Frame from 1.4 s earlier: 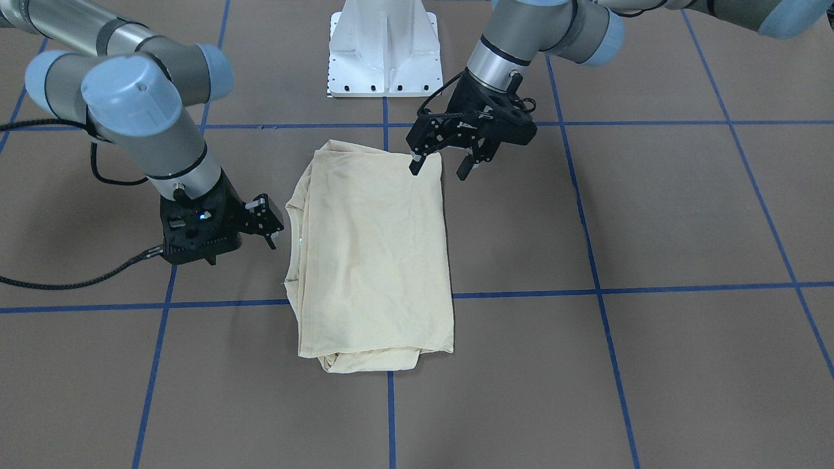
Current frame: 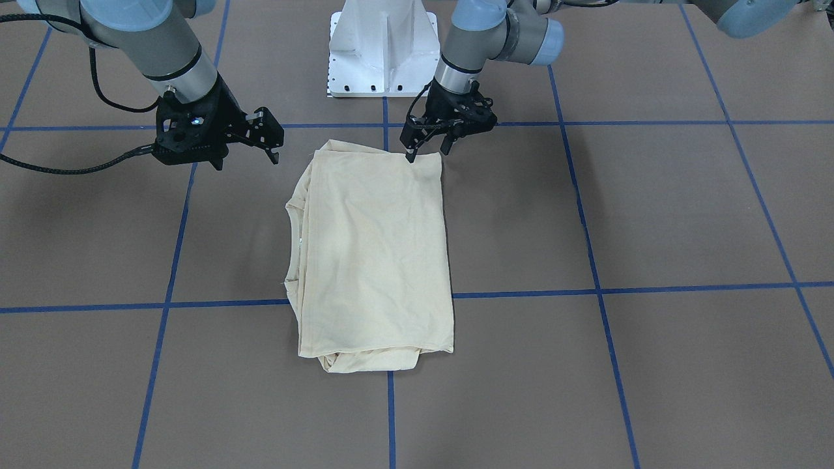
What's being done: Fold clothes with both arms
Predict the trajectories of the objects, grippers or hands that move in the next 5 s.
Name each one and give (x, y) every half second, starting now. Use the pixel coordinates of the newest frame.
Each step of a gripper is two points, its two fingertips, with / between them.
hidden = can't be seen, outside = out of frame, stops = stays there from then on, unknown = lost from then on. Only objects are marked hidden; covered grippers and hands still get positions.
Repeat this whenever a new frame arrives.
robot's left gripper: (442, 154)/(410, 161) (448, 160)/(416, 167) (445, 161)/(415, 168) (436, 163)/(419, 167) (428, 164)/(425, 165) (424, 158)/(423, 158) stops
robot's right gripper: (275, 161)/(224, 167) (276, 160)/(225, 166) (275, 161)/(224, 167) (274, 161)/(223, 167) (273, 162)/(222, 167) (291, 154)/(242, 155) (335, 148)/(295, 136) (337, 164)/(304, 145) (341, 171)/(309, 150) stops

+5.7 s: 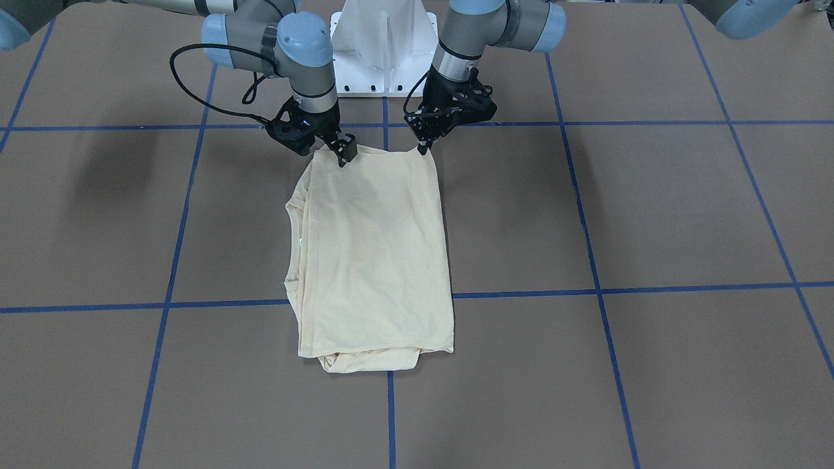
cream folded shirt: (371, 255) (371, 255) (371, 254) (370, 253) (369, 240) (368, 221) (368, 207) (371, 222) (373, 239) (374, 245) (376, 249)
robot's left gripper: (423, 153)/(422, 154) (423, 154)/(422, 154) (423, 154)/(422, 154) (423, 154)/(422, 154) (420, 150)/(419, 150) (411, 114)/(410, 114) (405, 99)/(404, 99) (424, 133)/(423, 133) (435, 190)/(434, 190) (436, 228)/(435, 228) (441, 241)/(440, 241)
robot's right gripper: (342, 164)/(312, 146) (339, 164)/(313, 148) (328, 159)/(322, 155) (325, 155)/(323, 154) (321, 146)/(320, 145) (322, 124)/(321, 123) (323, 120)/(321, 119) (311, 151)/(309, 151) (301, 202)/(299, 201) (326, 244)/(324, 243) (324, 260)/(322, 259)

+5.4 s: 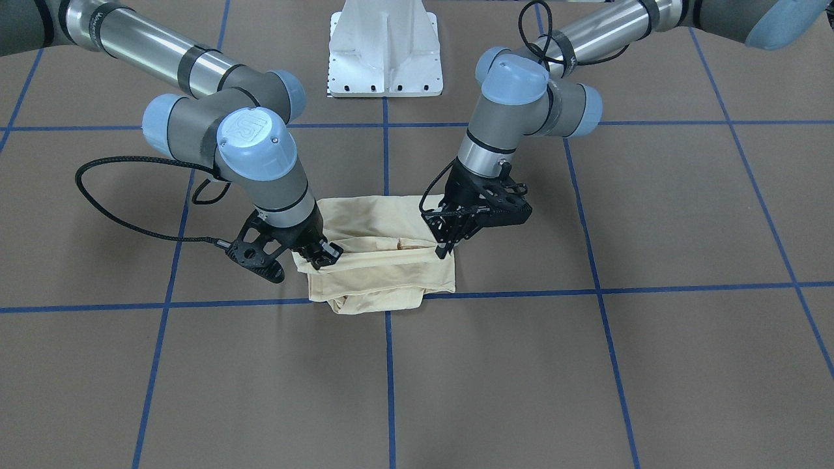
robot's left gripper: (441, 256)/(440, 256) (440, 264)/(439, 264) (449, 263)/(432, 265) (493, 245)/(450, 248) (528, 239)/(483, 243) (541, 242)/(496, 246) (547, 244)/(502, 249) (548, 244)/(504, 250) stops
robot's right gripper: (318, 265)/(317, 264) (322, 269)/(320, 268) (332, 279)/(313, 270) (363, 269)/(320, 256) (386, 229)/(341, 223) (399, 231)/(353, 228) (405, 250)/(360, 248) (404, 289)/(357, 288) (421, 319)/(368, 323) (427, 277)/(376, 278) (414, 263)/(366, 260)

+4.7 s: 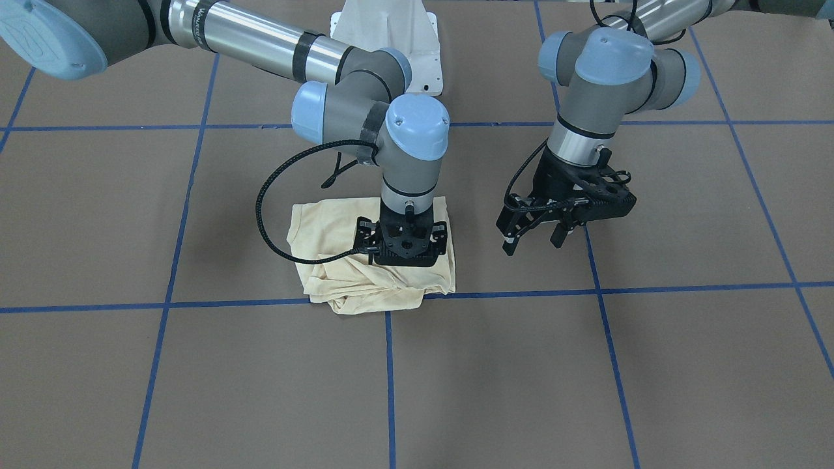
robot's left gripper: (553, 246)/(508, 253) (554, 247)/(510, 254) (557, 248)/(513, 255) (557, 249)/(513, 255) (559, 249)/(515, 256) (567, 252)/(522, 259) (570, 254)/(526, 261) (570, 254)/(525, 260) (570, 254)/(526, 260) (572, 254)/(527, 261) (574, 247)/(528, 251)
robot's right gripper: (421, 265)/(372, 263) (412, 262)/(365, 259) (412, 260)/(367, 258) (405, 287)/(359, 286) (407, 316)/(359, 319) (413, 327)/(364, 333) (400, 299)/(350, 302) (378, 292)/(329, 293) (377, 306)/(329, 309) (375, 325)/(325, 328) (343, 334)/(286, 339)

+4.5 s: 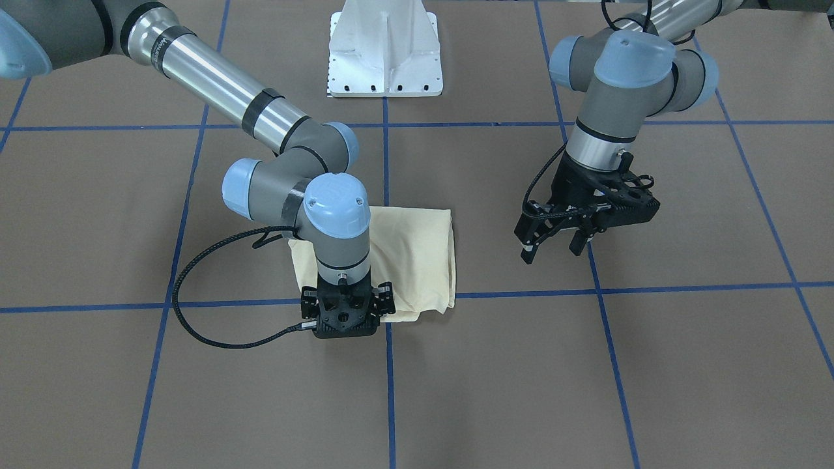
robot's left gripper: (572, 254)/(527, 261) (572, 248)/(527, 253) (653, 232)/(600, 226) (781, 235)/(719, 230) outside outside outside outside outside outside outside
robot's right gripper: (375, 323)/(326, 326) (350, 335)/(294, 339) (215, 309)/(150, 316) (19, 287)/outside outside outside outside outside outside outside outside

